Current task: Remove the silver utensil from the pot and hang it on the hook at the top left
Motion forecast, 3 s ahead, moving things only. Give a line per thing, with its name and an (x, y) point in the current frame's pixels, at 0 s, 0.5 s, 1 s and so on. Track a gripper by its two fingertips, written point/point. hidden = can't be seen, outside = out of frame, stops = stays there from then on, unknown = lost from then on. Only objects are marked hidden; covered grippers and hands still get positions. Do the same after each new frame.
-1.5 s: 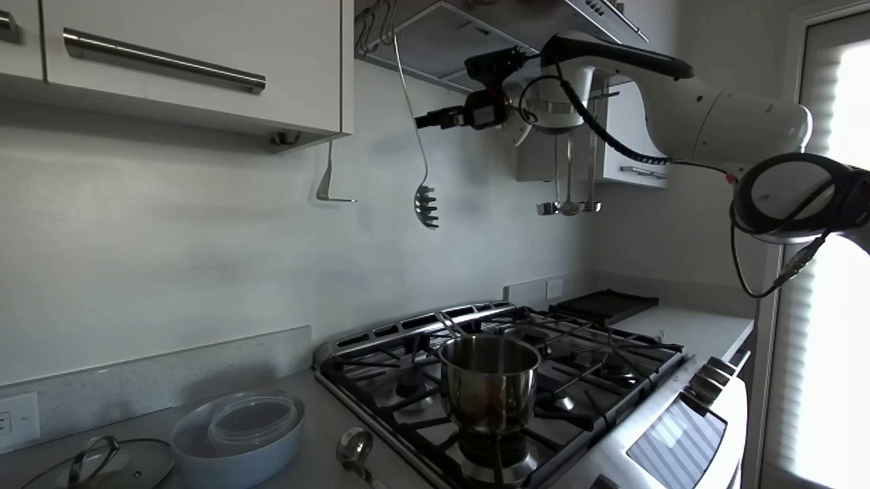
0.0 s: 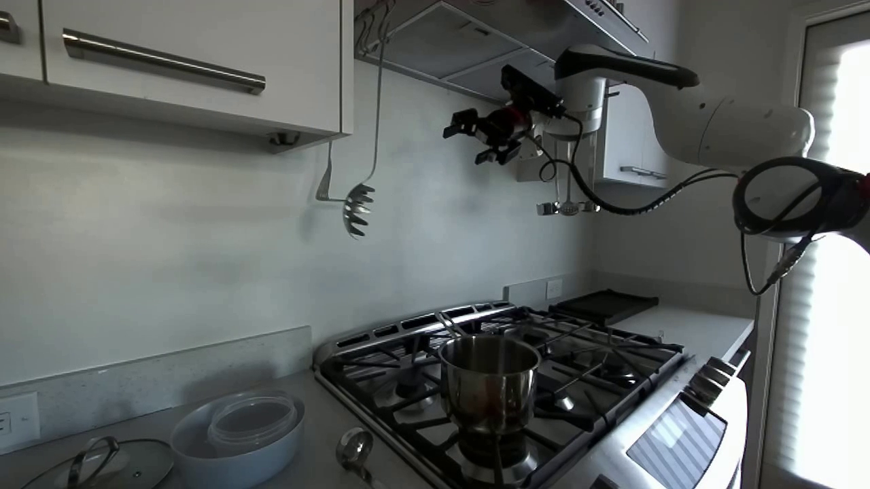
silver pasta server: (370, 158) (379, 156) (387, 155) (394, 154) (378, 158) (406, 146) (378, 148)
gripper: (476, 160)/(446, 136) (492, 164)/(468, 128) (499, 161)/(482, 120) (516, 172)/(501, 129) (535, 174)/(520, 130) (557, 160)/(545, 116) (573, 152)/(562, 107)

